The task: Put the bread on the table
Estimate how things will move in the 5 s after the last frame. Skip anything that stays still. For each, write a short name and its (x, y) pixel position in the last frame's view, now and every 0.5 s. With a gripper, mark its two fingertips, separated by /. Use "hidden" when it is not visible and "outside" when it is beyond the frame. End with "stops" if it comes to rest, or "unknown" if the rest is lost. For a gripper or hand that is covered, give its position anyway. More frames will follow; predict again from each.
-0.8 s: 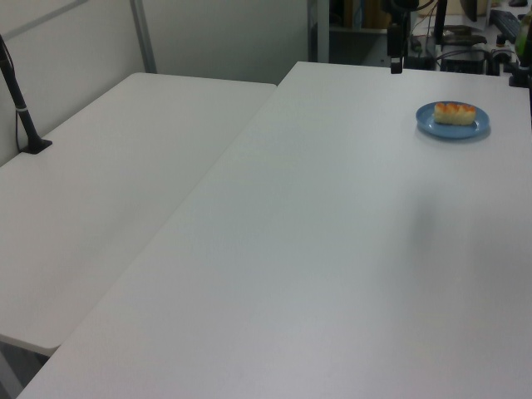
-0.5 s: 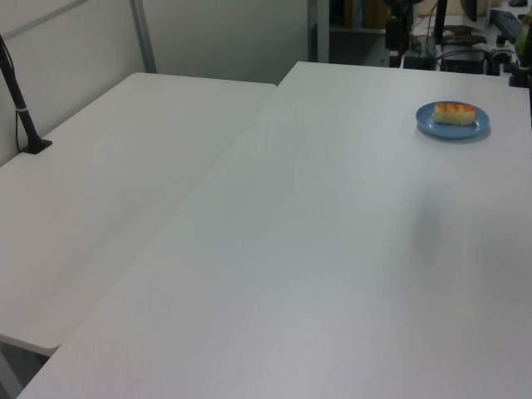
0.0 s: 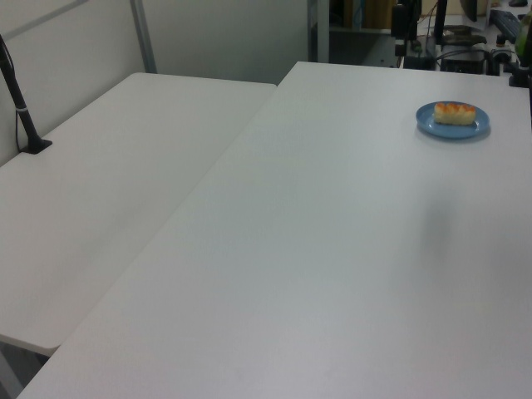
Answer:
yellow bread with orange crust: (455, 114) (455, 114) (455, 114) (455, 114) (449, 115) (437, 113) (416, 120) (404, 159) (411, 195) (420, 208) (420, 208)
blue plate: (453, 120) (453, 120) (453, 120) (453, 120) (448, 121) (438, 124) stops
gripper: (411, 40)/(401, 55) (436, 49)/(428, 62) (451, 77)/(447, 95) (455, 91)/(454, 109) (464, 102)/(465, 119) (444, 114)/(443, 121) (428, 103)/(427, 109) (407, 152)/(408, 159) (420, 188)/(424, 201) (402, 153)/(401, 174) (397, 76)/(387, 91)

